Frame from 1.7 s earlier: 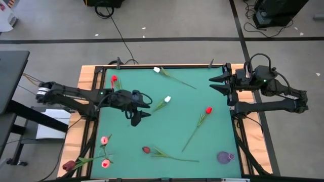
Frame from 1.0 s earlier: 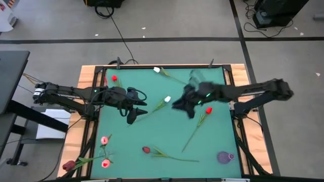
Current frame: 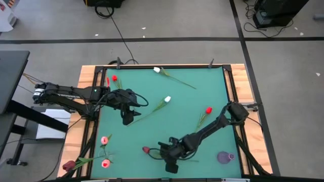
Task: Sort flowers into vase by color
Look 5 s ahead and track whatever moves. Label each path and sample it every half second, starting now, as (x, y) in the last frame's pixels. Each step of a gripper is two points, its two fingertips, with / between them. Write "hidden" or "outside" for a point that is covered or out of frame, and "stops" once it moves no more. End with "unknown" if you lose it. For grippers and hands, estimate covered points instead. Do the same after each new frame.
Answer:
dark red tulip: (167, 156) (167, 155) (166, 149) (158, 111) (145, 88) (141, 85) (135, 92) (131, 96) (127, 97) (99, 109) (67, 115)
robot's left gripper: (139, 106)/(140, 114) (138, 107)/(138, 115) (137, 107)/(138, 115) (132, 96)/(134, 103) (139, 82)/(139, 90) (144, 82)/(145, 88) (139, 90)/(139, 91) (134, 96)/(134, 96) (134, 95)/(134, 95) (103, 114)/(103, 114) (66, 118)/(66, 119)
robot's right gripper: (166, 161)/(166, 157) (167, 155)/(168, 151) (169, 151)/(169, 150) (157, 112)/(157, 112) (146, 89)/(146, 89) (144, 90)/(144, 90) (164, 83)/(165, 80) (207, 78)/(207, 74) (209, 76)/(209, 73) (205, 76)/(205, 73) (196, 78)/(197, 75)

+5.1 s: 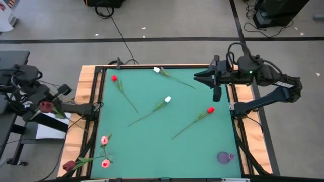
dark red tulip: (61, 115) (78, 118) (85, 112) (90, 107) (91, 106) (91, 106) (87, 108) (77, 113) (68, 119) (80, 126) (88, 130)
robot's left gripper: (66, 118)/(66, 118) (83, 121)/(82, 121) (90, 115)/(90, 115) (95, 108)/(94, 109) (96, 107)/(95, 107) (96, 107)/(95, 107) (96, 107)/(95, 107) (74, 119)/(73, 119) (69, 124)/(68, 124) (84, 127)/(84, 127) (96, 129)/(95, 129)
robot's right gripper: (194, 79)/(195, 76) (184, 83)/(184, 80) (172, 90)/(173, 87) (181, 87)/(181, 84) (202, 82)/(201, 79) (204, 87)/(204, 85) stops

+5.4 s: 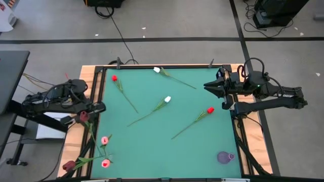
dark red tulip: (91, 132) (92, 135) (93, 144) stops
white tulip: (172, 77) (172, 77) (172, 77) (172, 77) (172, 77) (172, 77) (172, 77) (172, 77) (172, 77) (172, 74) (168, 58)
robot's left gripper: (93, 131)/(90, 133) (94, 132)/(81, 136) (90, 133)/(74, 137) (127, 105)/(120, 114) (144, 84)/(145, 89) (135, 74)/(138, 79) (137, 71)/(140, 76) (135, 70)/(141, 72) (134, 69)/(140, 71) (134, 69)/(140, 71) (142, 73)/(146, 78)
robot's right gripper: (205, 87)/(204, 84) (205, 87)/(204, 84) (205, 87)/(204, 84) (205, 87)/(204, 84) (205, 85)/(204, 83) (205, 58)/(206, 57) (179, 75)/(181, 74) (176, 81)/(178, 79) (175, 81)/(176, 78) (173, 78)/(173, 78) (168, 65)/(168, 65)

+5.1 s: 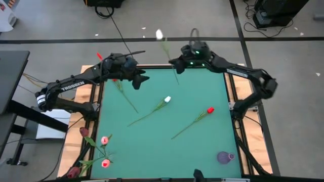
white tulip: (168, 55) (172, 59) (168, 73) (168, 76) (171, 82) (175, 88) (180, 95) (208, 111) (230, 129) (246, 142) (247, 146)
robot's left gripper: (145, 72)/(148, 78) (157, 78)/(158, 87) (164, 85)/(164, 93) (167, 88)/(167, 94) (166, 89)/(166, 89) (164, 94)/(164, 94) (154, 87)/(154, 93) (150, 85)/(150, 91) stops
robot's right gripper: (169, 62)/(169, 62) (170, 68)/(170, 68) (166, 83)/(166, 82) (165, 85)/(165, 85) (165, 85)/(165, 82) (164, 85)/(164, 84) (176, 98)/(176, 97) (202, 113)/(202, 113) (226, 135)/(225, 135) (244, 147)/(244, 146) (243, 150)/(242, 150)

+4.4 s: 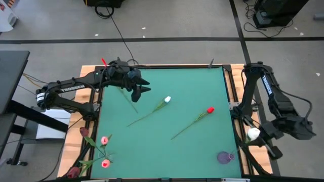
white tulip: (246, 142) (246, 145) (247, 148) (243, 150) (237, 155) (234, 163) stops
robot's left gripper: (149, 84)/(150, 89) (149, 86)/(150, 91) (149, 86)/(150, 91) (149, 86)/(151, 91) (150, 86)/(151, 91) (150, 86)/(151, 91) (140, 80)/(144, 83) (138, 80)/(142, 82) (138, 81)/(142, 83) (131, 81)/(136, 80) (120, 87)/(125, 85)
robot's right gripper: (242, 145)/(242, 144) (242, 150)/(242, 149) (244, 151)/(244, 151) (239, 155)/(237, 152) (243, 161)/(238, 154) (250, 159)/(242, 151) (235, 119)/(231, 112) (213, 97)/(213, 92) (180, 96)/(182, 92) (169, 97)/(171, 94) (169, 99)/(170, 96)

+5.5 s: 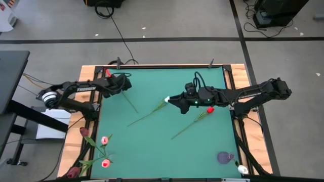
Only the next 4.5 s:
bright red tulip: (123, 93) (123, 93) (130, 90) (149, 82) (156, 89) (157, 94) (159, 99) (162, 93) (171, 90) (186, 91)
robot's left gripper: (118, 89)/(122, 87) (120, 91)/(123, 90) (123, 90)/(124, 90) (151, 78)/(151, 78) (158, 91)/(158, 91) (161, 97)/(161, 98) (161, 99)/(161, 100) (160, 98)/(160, 99) (147, 84)/(146, 92) (134, 83)/(132, 93)
robot's right gripper: (168, 100)/(170, 98) (168, 102)/(170, 100) (168, 102)/(170, 99) (168, 100)/(170, 97) (168, 92)/(170, 87) (161, 97)/(162, 91) (157, 97)/(157, 94) (158, 93)/(158, 93) (170, 88)/(170, 88) (183, 89)/(183, 88)

